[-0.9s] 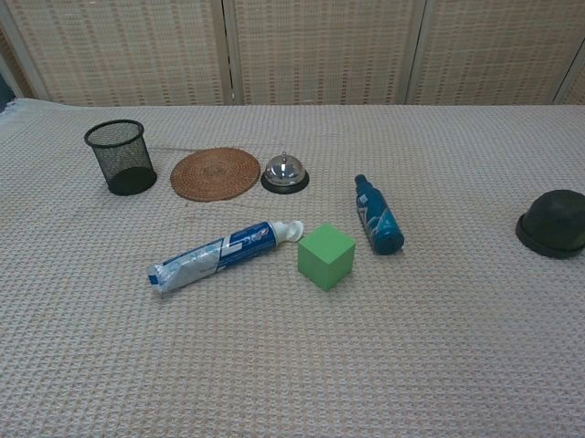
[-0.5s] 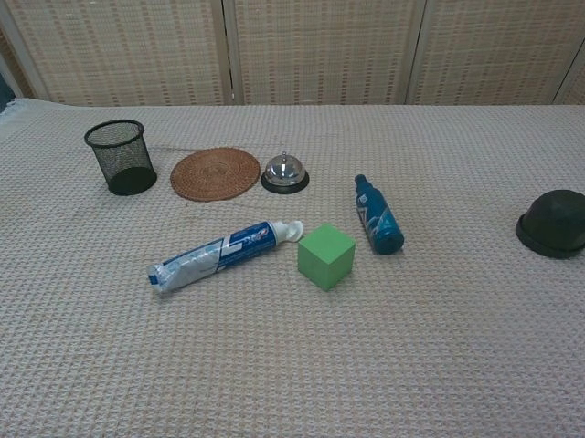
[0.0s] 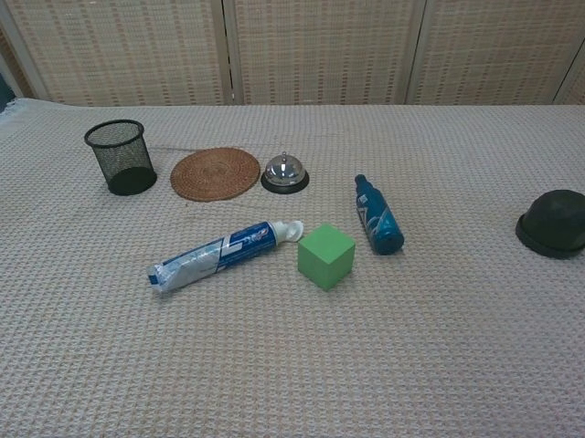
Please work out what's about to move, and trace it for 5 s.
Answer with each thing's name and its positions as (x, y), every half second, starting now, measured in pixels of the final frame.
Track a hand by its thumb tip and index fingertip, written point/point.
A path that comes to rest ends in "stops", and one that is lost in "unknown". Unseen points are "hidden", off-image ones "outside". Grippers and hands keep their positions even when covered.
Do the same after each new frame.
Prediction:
black dice cup cover: (557, 220) (557, 220) (557, 220) (557, 220) (558, 221) (561, 218) (578, 189) (582, 86) hidden (572, 97) (575, 129)
black round dice tray: (551, 235) (551, 235) (551, 235) (552, 235) (553, 236) (556, 232) (573, 203) (578, 96) hidden (567, 107) (570, 139)
five-fingered robot hand: outside outside (583, 221)/(540, 167) (581, 240)/(526, 182) (578, 242)/(514, 194) (576, 235)/(525, 205) (583, 207)/(551, 176) (583, 103)/(570, 55) outside (583, 114)/(546, 66) (583, 146)/(550, 104)

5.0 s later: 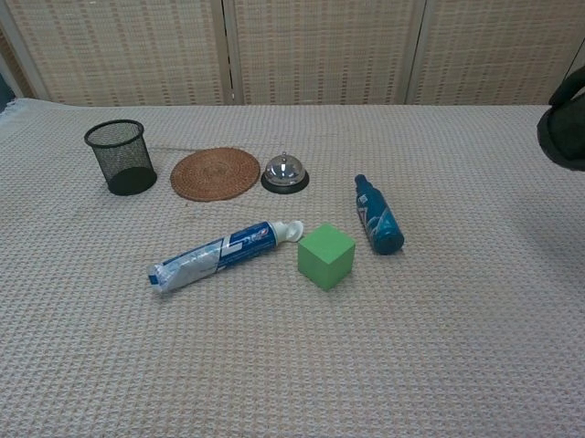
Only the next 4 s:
black dice cup cover: (575, 129) (560, 201) (558, 214) (557, 222) (558, 221) (557, 220) (552, 214) (583, 192) hidden
black round dice tray: (570, 139) (557, 215) (553, 230) (552, 237) (553, 235) (552, 235) (546, 232) stops
five-fingered robot hand: (583, 146)/(550, 104) (580, 218)/(527, 193) (578, 229)/(523, 209) (578, 237)/(517, 206) (583, 231)/(518, 179) (583, 210)/(534, 168) (583, 195)/(543, 184) outside outside

